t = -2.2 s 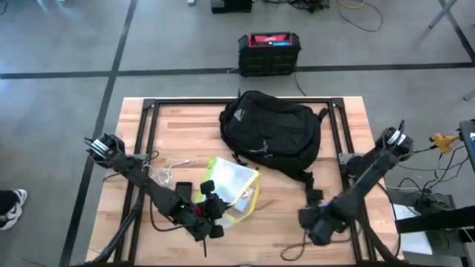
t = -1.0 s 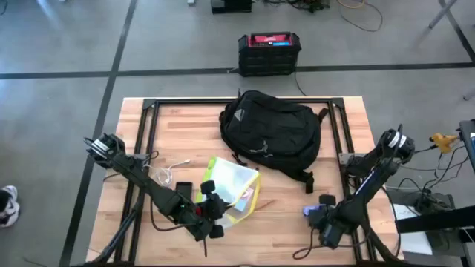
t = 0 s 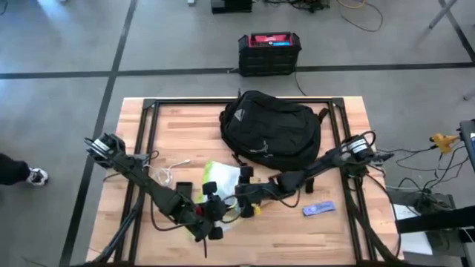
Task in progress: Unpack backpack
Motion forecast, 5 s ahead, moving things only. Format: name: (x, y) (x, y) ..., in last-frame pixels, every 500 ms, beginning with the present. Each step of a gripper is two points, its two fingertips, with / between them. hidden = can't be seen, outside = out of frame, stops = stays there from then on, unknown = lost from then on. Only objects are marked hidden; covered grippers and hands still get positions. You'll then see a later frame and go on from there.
small blue packet: (318, 208) (318, 208) (318, 208) (318, 208) hidden (318, 207) (314, 210) (309, 213) (306, 215) hidden (241, 213)
left gripper: (234, 206)/(234, 208) (234, 210)/(234, 211) (233, 213)/(233, 215) (233, 215)/(233, 217) (232, 216)/(232, 217) (232, 215)/(232, 217) (232, 214)/(232, 215) (232, 212)/(232, 213) stops
right gripper: (232, 199)/(233, 205) (235, 204)/(236, 210) (237, 208)/(239, 215) (255, 211)/(257, 218) (296, 209)/(298, 219) (313, 204)/(314, 214) (310, 206)/(311, 215) (304, 210)/(305, 218) (285, 213)/(287, 219) (247, 212)/(249, 218) (243, 210)/(247, 219)

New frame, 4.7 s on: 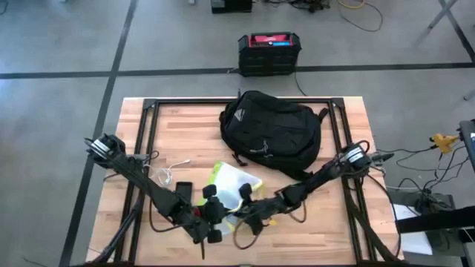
small blue packet: hidden (241, 213) (235, 214) (234, 214) (231, 212) (229, 211) stops
left gripper: (232, 211)/(232, 212) (232, 209)/(232, 217) (238, 215)/(237, 227) (235, 204)/(235, 213) (237, 204)/(238, 213) (242, 193)/(242, 202) (247, 179)/(247, 186) (248, 175)/(248, 180) (247, 175)/(246, 178) (246, 169)/(245, 175) (247, 164)/(243, 172)
right gripper: (232, 211)/(235, 217) (251, 208)/(255, 220) (261, 205)/(263, 217) (253, 199)/(254, 207) (250, 198)/(250, 202) (253, 191)/(253, 197) (256, 179)/(257, 189) (248, 167)/(249, 175) (246, 164)/(247, 169) (246, 166)/(246, 169) (245, 170)/(245, 172)

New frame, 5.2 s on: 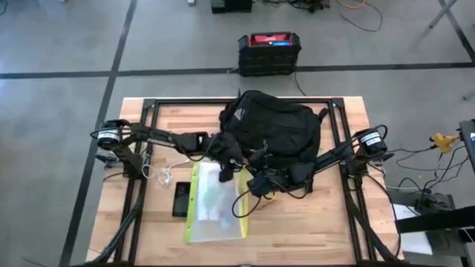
translucent zipper pouch with yellow-green trim: (217, 201) (218, 200) (218, 197) (219, 196) (219, 196) (218, 195) (219, 194) (222, 193) (225, 188) (229, 182) (232, 173)
left gripper: (247, 165)/(240, 171) (247, 165)/(238, 173) (240, 162)/(231, 170) (237, 160)/(228, 168) (236, 161)/(230, 167) (231, 166)/(228, 170) (232, 168)/(228, 171) (239, 165)/(232, 168) (243, 160)/(235, 167) (244, 154)/(238, 165) (245, 149)/(241, 161)
right gripper: (243, 170)/(244, 172) (240, 168)/(241, 170) (235, 165)/(235, 167) (232, 166)/(233, 168) (232, 165)/(233, 168) (232, 166)/(233, 168) (233, 166)/(234, 168) (238, 164)/(239, 167) (240, 160)/(241, 162) (241, 153)/(242, 156) (242, 147)/(243, 150)

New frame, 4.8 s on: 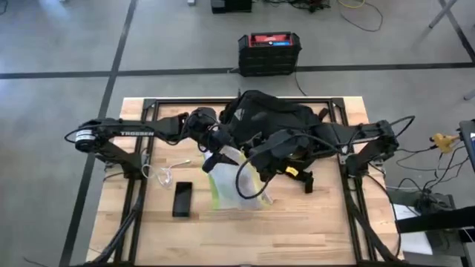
translucent zipper pouch with yellow-green trim: (232, 178) (231, 168) (228, 165) (223, 166) (218, 163) stops
left gripper: (244, 151)/(239, 165) (247, 146)/(242, 158) (246, 148)/(243, 155) (239, 149)/(238, 152) (233, 150)/(232, 152) (232, 153)/(231, 155) (235, 155)/(234, 157) (235, 156)/(234, 158) (234, 155)/(232, 157) (232, 153)/(230, 155) (230, 151)/(229, 154)
right gripper: (241, 150)/(242, 152) (244, 146)/(245, 148) (247, 149)/(249, 153) (252, 159)/(254, 168) (253, 165)/(255, 177) (246, 162)/(248, 173) (239, 159)/(241, 169) (239, 160)/(241, 165) (244, 164)/(246, 166) (252, 169)/(253, 171) (259, 173)/(260, 176)

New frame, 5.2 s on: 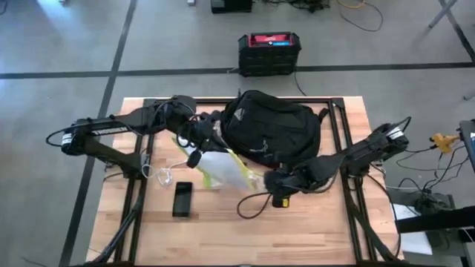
translucent zipper pouch with yellow-green trim: (217, 162) (243, 160) (264, 166) (258, 173) (253, 177) (248, 183) (243, 189) (221, 167) (218, 168) (221, 169) (215, 167)
left gripper: (229, 151)/(228, 153) (235, 145)/(234, 147) (247, 164)/(247, 166) (235, 170)/(235, 172) (222, 169)/(221, 171) (220, 174)/(220, 177) (228, 167)/(227, 169) (237, 157)/(237, 159) (240, 160)/(240, 162) (240, 161)/(240, 163) (237, 162)/(236, 165)
right gripper: (263, 176)/(263, 178) (282, 154)/(283, 156) (285, 161)/(285, 163) (282, 172)/(283, 174) (297, 167)/(296, 173) (301, 171)/(297, 183) (260, 171)/(261, 191) (251, 159)/(252, 177) (239, 165)/(239, 179) (241, 168)/(240, 184) (227, 168)/(226, 175)

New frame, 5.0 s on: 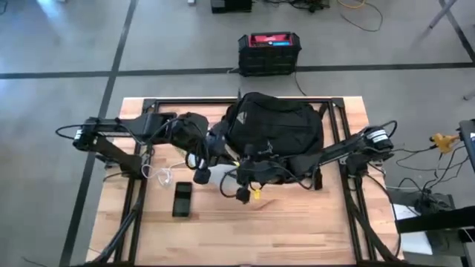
translucent zipper pouch with yellow-green trim: (215, 167) (256, 170) (272, 172) (282, 175) (292, 177) (294, 179) (294, 181) (286, 182) (278, 183) (248, 201) (227, 182)
black backpack: (274, 133) (275, 133) (276, 138) (278, 146) (279, 153) (279, 152) (275, 152) (257, 152) (238, 152) (240, 146) (257, 140)
left gripper: (237, 162)/(236, 165) (237, 138)/(234, 152) (242, 144)/(239, 157) (248, 157)/(245, 166) (254, 171)/(252, 176) (255, 169)/(253, 173) (252, 165)/(251, 169) (237, 151)/(236, 155) (222, 138)/(220, 141) (230, 141)/(228, 144) (239, 142)/(237, 145)
right gripper: (227, 168)/(226, 175) (272, 179)/(272, 182) (291, 180)/(291, 183) (303, 180)/(303, 182) (315, 179)/(315, 181) (315, 182)/(315, 185) (313, 185)/(313, 187) (308, 183)/(308, 186) (304, 182)/(303, 185) (273, 186)/(272, 190) (239, 168)/(239, 171)

